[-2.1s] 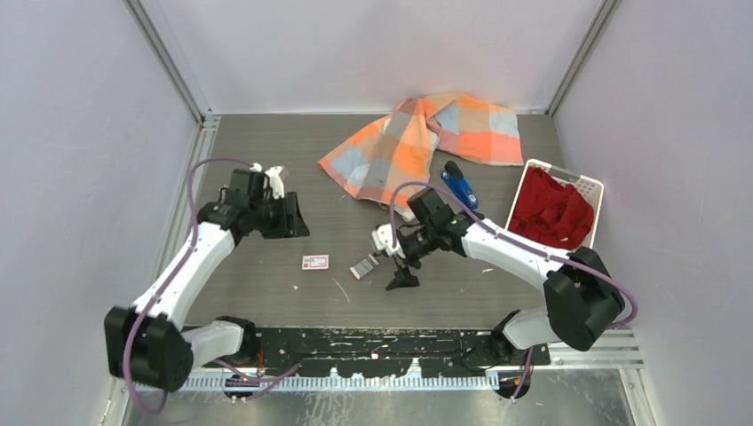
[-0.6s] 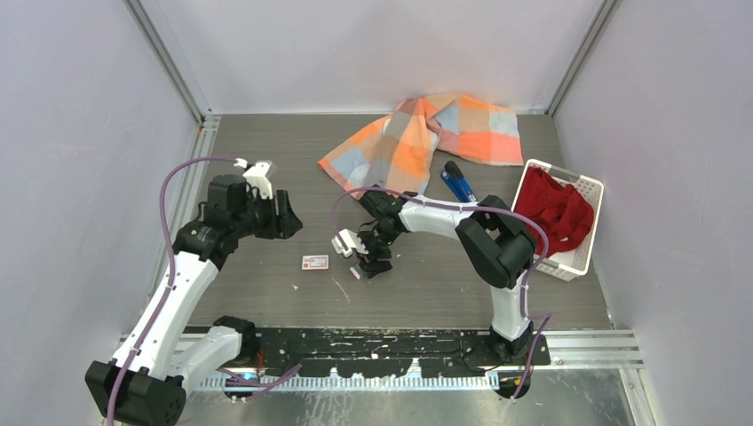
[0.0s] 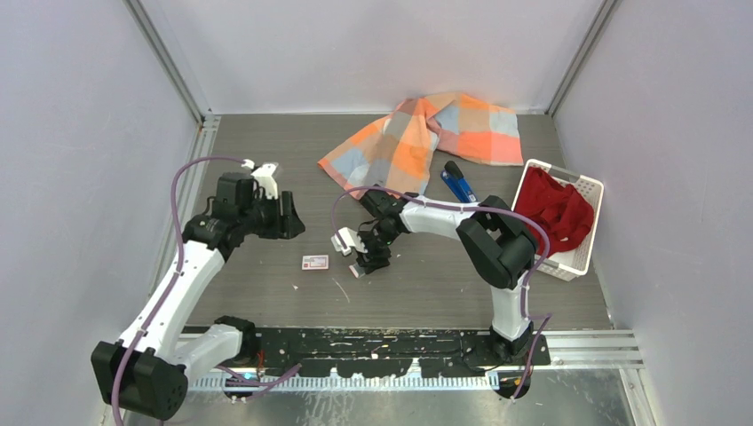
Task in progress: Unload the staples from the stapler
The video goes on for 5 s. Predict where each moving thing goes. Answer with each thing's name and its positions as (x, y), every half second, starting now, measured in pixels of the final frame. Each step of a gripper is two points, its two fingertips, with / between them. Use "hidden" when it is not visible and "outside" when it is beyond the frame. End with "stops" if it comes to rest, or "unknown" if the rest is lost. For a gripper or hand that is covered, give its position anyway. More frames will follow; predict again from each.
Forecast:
robot's left gripper: (286, 226)/(304, 227) (305, 237)/(318, 235) (320, 260)/(330, 256) (338, 266)/(345, 263) (348, 269)/(352, 267) (352, 269)/(357, 267) stops

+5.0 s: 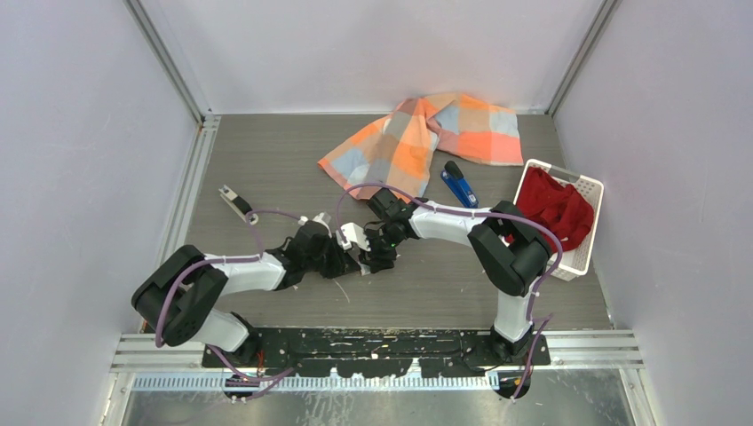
white and red staple box sleeve: hidden hidden (315, 262) (315, 262) (315, 262) (315, 262) (321, 262) (328, 264) stops
small inner tray of staples: (372, 265) (371, 266) (370, 266) (369, 266) (366, 267) (357, 265) (356, 263) (356, 262) (355, 262) (352, 262) (348, 262)
robot's left gripper: (356, 268)/(359, 266) (339, 259)/(347, 257) (290, 255)/(310, 251) (282, 262)/(300, 256) (296, 263)/(306, 258) (302, 261)/(309, 257) (309, 260)/(315, 257) (316, 261)/(321, 258) stops
robot's right gripper: (371, 271)/(368, 259) (371, 271)/(368, 259) (371, 272)/(368, 260) (371, 272)/(368, 260) (370, 273)/(367, 260) (358, 272)/(355, 259) (356, 269)/(354, 256) (356, 269)/(354, 256) (355, 268)/(354, 255) (356, 271)/(353, 248) (351, 271)/(348, 252)

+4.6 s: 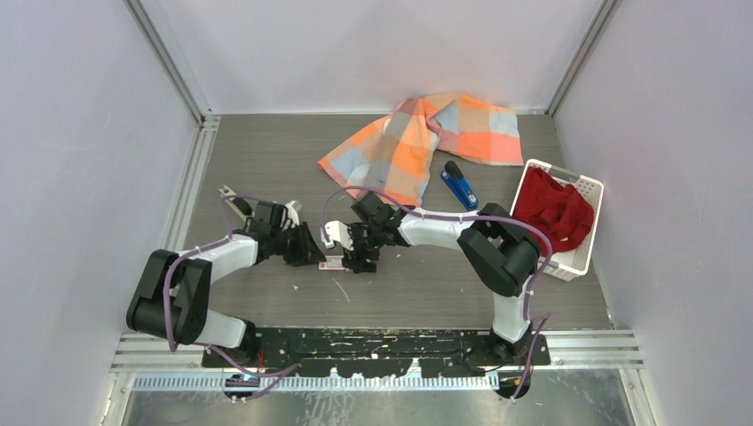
robot's left gripper: (320, 261)/(325, 259) (322, 262)/(327, 260) (323, 261)/(327, 259) (323, 261)/(328, 259) (320, 261)/(329, 258) (311, 261)/(324, 256) (327, 250)/(334, 247) (337, 249)/(342, 247) stops

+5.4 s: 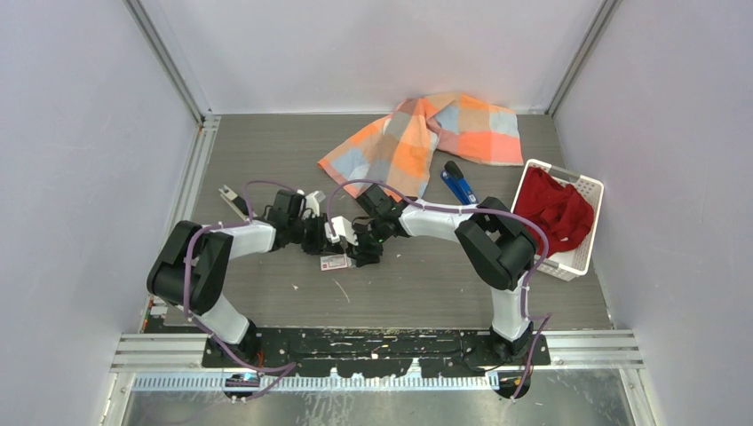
robot's left gripper: (339, 252)/(343, 252) (339, 252)/(343, 251) (339, 252)/(343, 251) (329, 246)/(340, 244) (316, 257)/(323, 255) (315, 265)/(322, 263) stops

